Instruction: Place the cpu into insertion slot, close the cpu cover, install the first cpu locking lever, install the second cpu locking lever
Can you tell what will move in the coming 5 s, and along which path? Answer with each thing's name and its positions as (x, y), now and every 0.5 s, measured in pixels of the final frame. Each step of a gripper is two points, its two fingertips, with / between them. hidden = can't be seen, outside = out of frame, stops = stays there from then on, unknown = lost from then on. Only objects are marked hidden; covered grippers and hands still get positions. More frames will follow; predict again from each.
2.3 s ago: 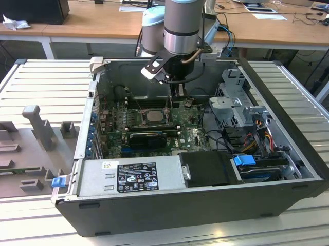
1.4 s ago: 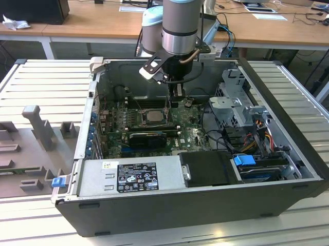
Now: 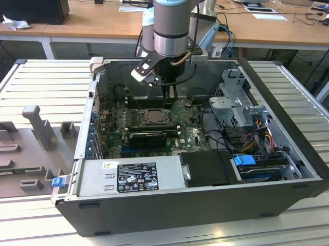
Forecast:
gripper: (167, 114)/(167, 114) (163, 117)/(163, 117) (160, 118)/(160, 117) (158, 118)/(158, 117) (158, 117)/(157, 117) (158, 117)/(158, 117) (158, 116)/(158, 116) (158, 116)/(158, 116) (158, 115)/(158, 115) (158, 115)/(158, 115) (158, 112)/(158, 112)

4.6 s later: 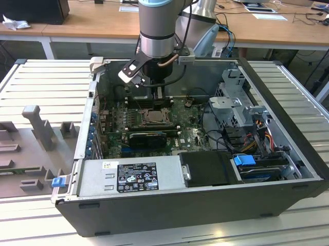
gripper: (158, 114)/(158, 114) (158, 112)/(158, 111) (158, 106)/(158, 106) stops

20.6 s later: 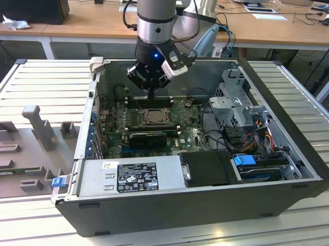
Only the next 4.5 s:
gripper: (150, 105)/(149, 105) (139, 105)/(139, 105) (131, 106)/(131, 106) (128, 104)/(127, 104) (130, 102)/(129, 102) (133, 102)/(133, 102) (134, 102)/(134, 102) stops

